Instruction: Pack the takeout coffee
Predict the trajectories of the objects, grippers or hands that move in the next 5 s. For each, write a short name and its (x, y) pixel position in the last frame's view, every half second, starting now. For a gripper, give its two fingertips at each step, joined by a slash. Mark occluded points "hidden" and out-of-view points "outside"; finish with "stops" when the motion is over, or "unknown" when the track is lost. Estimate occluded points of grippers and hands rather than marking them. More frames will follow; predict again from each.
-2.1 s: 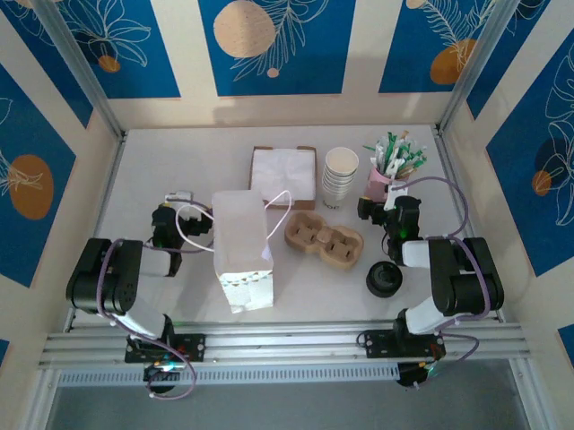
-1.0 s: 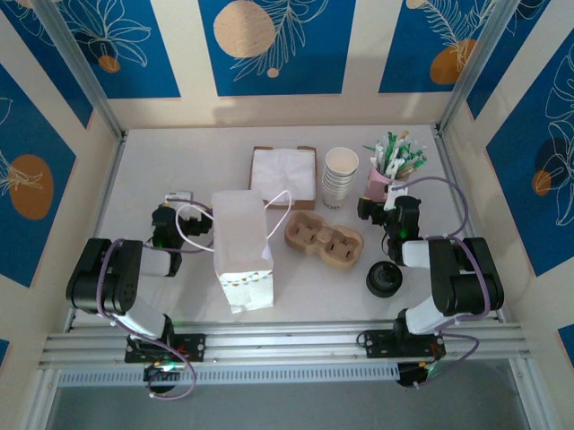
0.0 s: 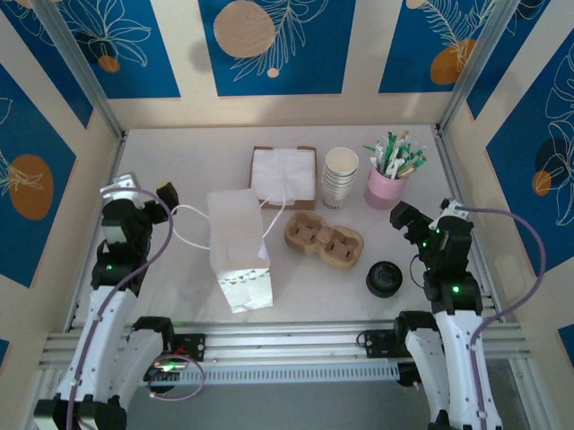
dark paper coffee cup: (340, 168) (340, 168) (340, 168) (339, 168) (339, 168) (338, 168) (335, 166) (341, 149) (344, 153) (338, 185) (328, 223)
robot's left gripper: (129, 195)/(164, 184) (133, 207)/(165, 194) (135, 206)/(160, 195) (135, 209)/(159, 197) stops
robot's right gripper: (402, 205)/(431, 221) (407, 169)/(422, 185) (357, 157)/(374, 169) (358, 164)/(368, 172) (355, 164)/(361, 170) (352, 164)/(355, 166) (352, 161)/(352, 161) (356, 149)/(356, 149) (373, 141)/(374, 142) (361, 210)/(361, 211) (340, 265)/(341, 265)

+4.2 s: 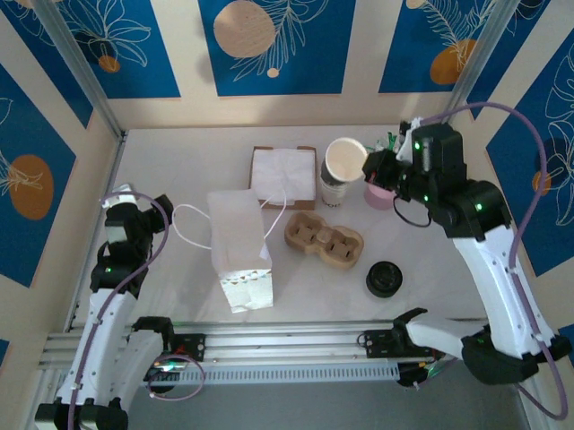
dark paper coffee cup: (343, 163) (334, 200) (324, 238) (315, 275) stops
robot's right gripper: (367, 161)/(367, 162) (354, 237)/(355, 237) (338, 267)/(338, 268) (333, 266)/(333, 266) (327, 262)/(338, 263) (353, 245)/(370, 250) (376, 262)/(399, 277) (376, 267)/(401, 283) stops

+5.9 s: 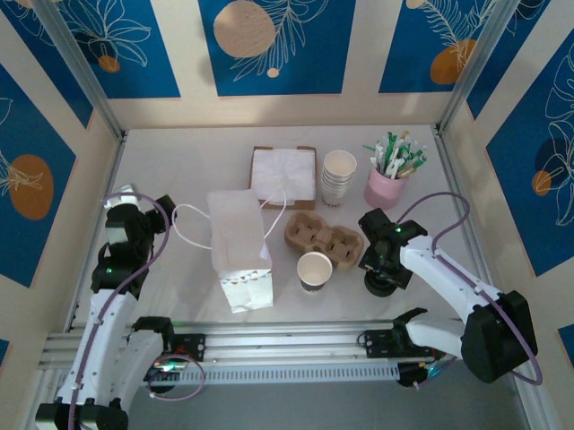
black plastic lid: (382, 277) (382, 277) (378, 273) (367, 264) (357, 255) (338, 256) (318, 264) (316, 267) (314, 269) stops
robot's right gripper: (372, 267)/(397, 279) (372, 268)/(397, 279) (373, 268)/(396, 278) (377, 264)/(400, 274) (360, 248)/(383, 254) (317, 250)/(341, 249) (308, 264)/(331, 261) (305, 267)/(328, 264) (304, 268)/(327, 266) stops

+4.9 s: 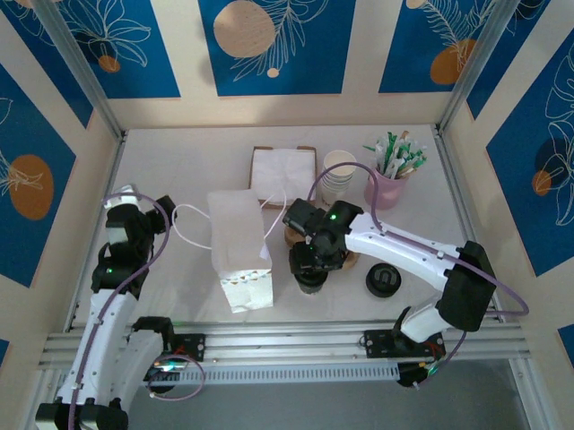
dark paper coffee cup: (311, 276) (311, 276) (310, 276) (312, 276) (319, 275) (328, 276) stops
black plastic lid: (311, 270) (311, 270) (311, 271) (313, 270) (320, 269) (329, 270) stops
robot's right gripper: (300, 269)/(324, 266) (301, 271)/(325, 268) (303, 271)/(326, 270) (304, 270)/(326, 270) (311, 265)/(336, 268) (317, 266)/(346, 270) (320, 261)/(351, 265) (315, 264)/(332, 241) (331, 285)/(335, 248) stops

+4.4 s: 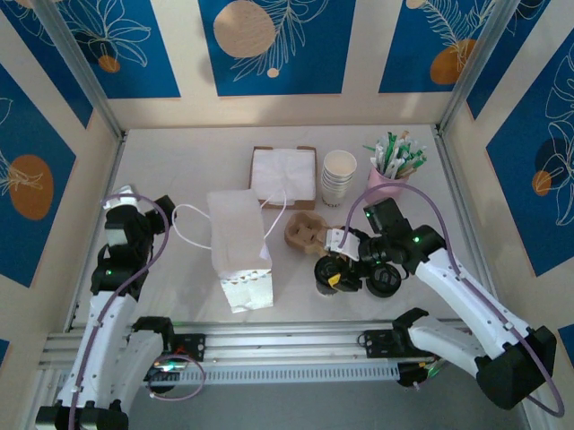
robot's right gripper: (331, 280)/(334, 247) (332, 280)/(333, 251) (332, 284)/(332, 255) (332, 282)/(331, 257) (332, 283)/(331, 258) (333, 282)/(333, 257) (335, 285)/(336, 257) (331, 278)/(336, 243) (337, 227)/(364, 202) (357, 203)/(378, 208) (329, 227)/(352, 236)

